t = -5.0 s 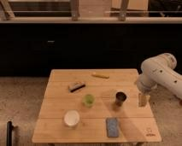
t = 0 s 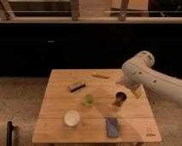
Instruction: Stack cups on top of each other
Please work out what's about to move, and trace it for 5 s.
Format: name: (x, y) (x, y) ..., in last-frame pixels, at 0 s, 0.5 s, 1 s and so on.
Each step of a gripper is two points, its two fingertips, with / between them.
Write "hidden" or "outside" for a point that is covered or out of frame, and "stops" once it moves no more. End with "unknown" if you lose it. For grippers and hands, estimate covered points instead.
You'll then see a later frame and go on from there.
robot's right gripper: (136, 95)/(117, 83) (136, 93)/(116, 82) (135, 90)/(114, 82) (134, 87)/(113, 81) (133, 86)/(112, 81) (133, 84)/(112, 81) (132, 81)/(111, 79) (133, 80)/(113, 80) (133, 80)/(114, 80) (135, 81)/(115, 82) (135, 82)/(116, 85)

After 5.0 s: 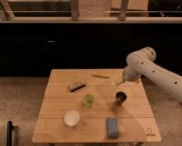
robot's right gripper: (135, 82)/(116, 85) (136, 84)/(117, 87) (135, 86)/(117, 90) (135, 87)/(117, 92) (134, 88)/(116, 93) (133, 88)/(116, 94) (133, 87)/(116, 94) (132, 87)/(116, 94) (131, 87)/(116, 95) (132, 86)/(117, 95) (131, 88)/(116, 96)

